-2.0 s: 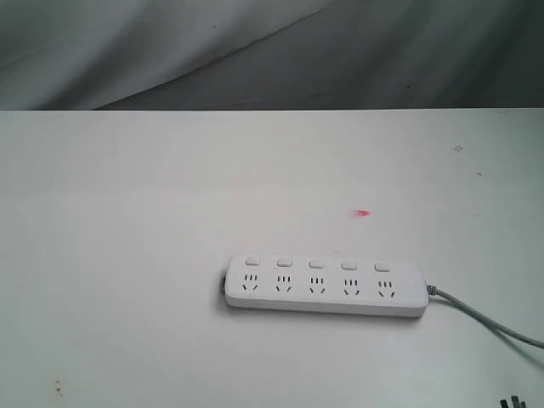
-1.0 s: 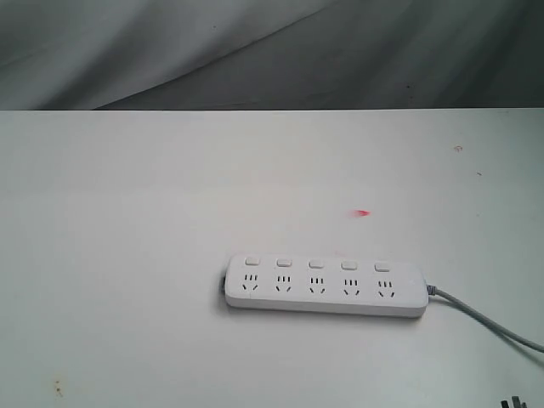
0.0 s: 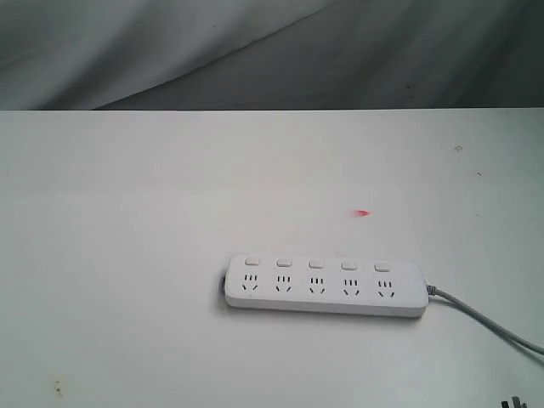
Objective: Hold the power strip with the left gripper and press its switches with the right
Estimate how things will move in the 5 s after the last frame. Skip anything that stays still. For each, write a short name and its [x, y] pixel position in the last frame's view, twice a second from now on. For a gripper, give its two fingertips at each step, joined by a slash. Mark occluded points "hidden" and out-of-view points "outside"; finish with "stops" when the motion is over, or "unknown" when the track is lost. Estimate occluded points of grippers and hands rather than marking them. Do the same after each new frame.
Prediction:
robot's left gripper: outside outside [87, 105]/[87, 106] [52, 199]/[52, 200] [46, 210]/[46, 211] [47, 235]/[47, 235] [92, 248]/[69, 321] [168, 218]/[137, 286] [239, 248]/[213, 316] [262, 247]/[238, 310] [261, 254]/[239, 315]

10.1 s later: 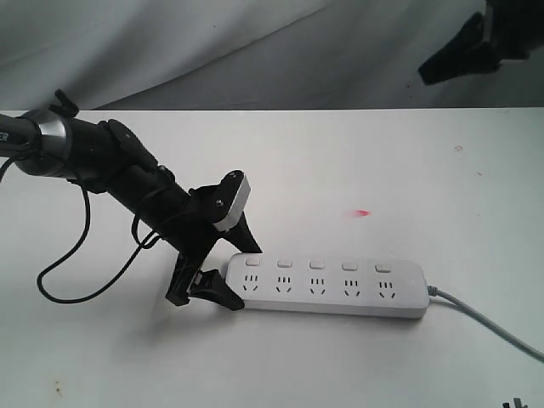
robot's right gripper: [421, 81]/[421, 80] [321, 182]/[331, 160] [269, 185]/[284, 164] [271, 230]/[278, 197] [245, 250]/[254, 214] [247, 251]/[257, 215] [248, 255]/[258, 219] [251, 260]/[261, 225] [252, 261]/[263, 227] [244, 263]/[258, 229] [254, 246]/[267, 209]

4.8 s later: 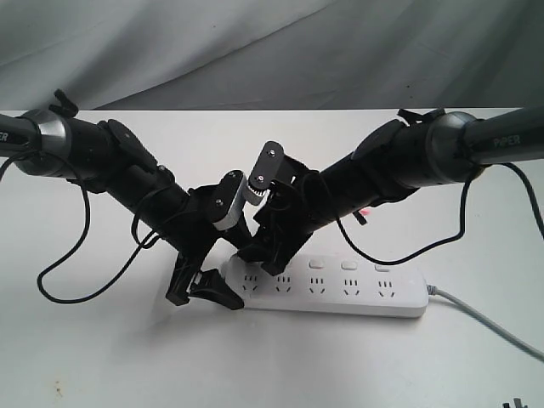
robot's right gripper: [246, 265]/[261, 231] [273, 220]/[285, 185] [288, 233]/[298, 198] [276, 253]/[286, 218] [277, 256]/[288, 221] [280, 260]/[292, 226] [276, 264]/[290, 233] [297, 224]/[310, 192] [310, 233]/[322, 201] [313, 253]/[326, 222] [313, 258]/[326, 227]

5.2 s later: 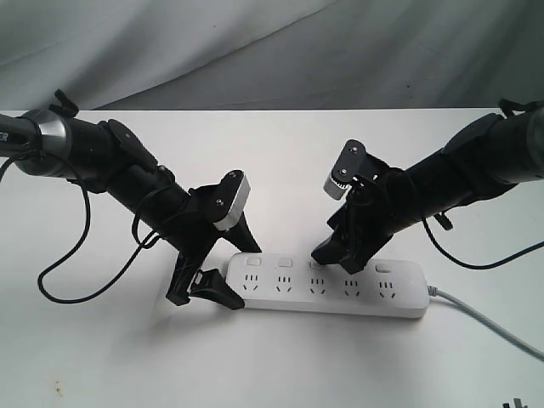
robot's right gripper: [316, 262]/[330, 231] [316, 262]/[331, 231] [306, 265]/[322, 236] [338, 231]/[354, 200] [343, 255]/[359, 225] [342, 262]/[358, 232] [343, 265]/[359, 236] [340, 269]/[357, 241] [346, 271]/[365, 245] [366, 223]/[384, 195] [372, 258]/[388, 228]

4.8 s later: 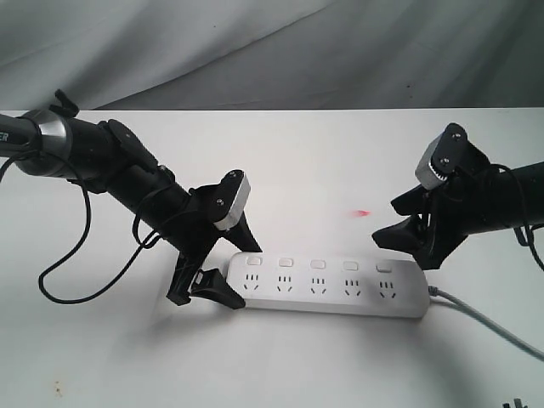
robot's right gripper: [373, 240]/[390, 209] [377, 260]/[393, 230] [374, 265]/[391, 236] [378, 263]/[396, 235] [379, 270]/[398, 243] [382, 199]/[407, 170] [460, 23]/outside outside outside outside [497, 135]/[497, 135]

